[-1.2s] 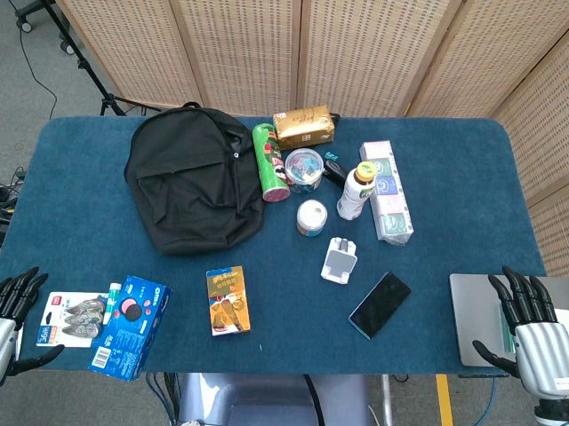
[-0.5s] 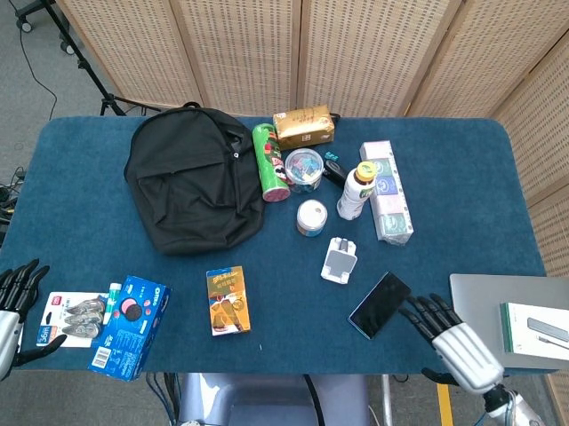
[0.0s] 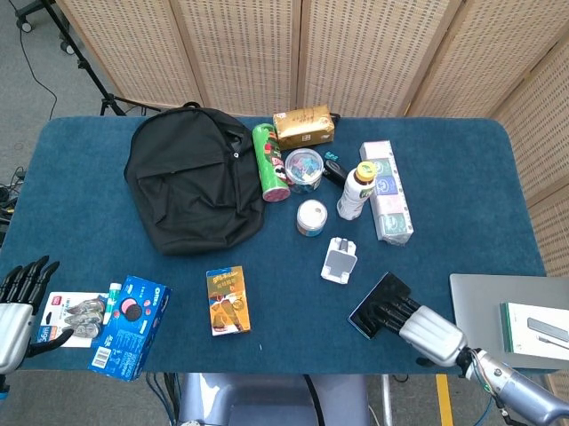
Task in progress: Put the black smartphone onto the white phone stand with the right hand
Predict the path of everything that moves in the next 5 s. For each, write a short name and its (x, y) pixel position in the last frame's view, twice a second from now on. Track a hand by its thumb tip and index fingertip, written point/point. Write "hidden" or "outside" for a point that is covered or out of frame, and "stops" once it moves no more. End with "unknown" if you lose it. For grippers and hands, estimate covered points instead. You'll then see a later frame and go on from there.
black smartphone: (380, 305) (380, 305) (380, 305) (380, 306) (380, 307) (383, 309) (385, 296) (374, 256) (355, 245) (350, 245) (345, 251)
left robot hand: (73, 331)/(59, 263) (76, 330)/(62, 261) (74, 328)/(61, 259) (75, 328)/(61, 260) (75, 329)/(62, 260) (74, 329)/(60, 260) (74, 329)/(59, 260) (68, 328)/(50, 257) stops
right robot hand: (417, 360)/(371, 315) (415, 345)/(364, 308) (406, 337)/(360, 304) (401, 331)/(358, 303) (397, 326)/(357, 302) (395, 321)/(360, 299) (395, 307)/(362, 286) (385, 268)/(347, 252) (369, 254)/(332, 239) (367, 251)/(328, 238) (364, 255)/(325, 244)

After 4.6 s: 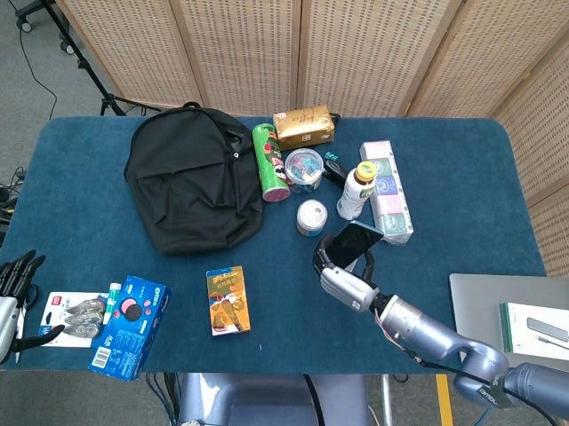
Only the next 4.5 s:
black smartphone: (349, 246) (344, 252) (341, 257) (346, 259) (347, 262) (344, 264) (346, 262) (345, 257) stops
right robot hand: (367, 251)/(328, 238) (363, 256)/(324, 245) (361, 260)/(321, 252) (366, 261)/(325, 254) (367, 263)/(328, 256) (364, 265)/(323, 263) (366, 263)/(322, 263) (364, 262)/(321, 263) (363, 264)/(316, 266) (372, 266)/(318, 262)

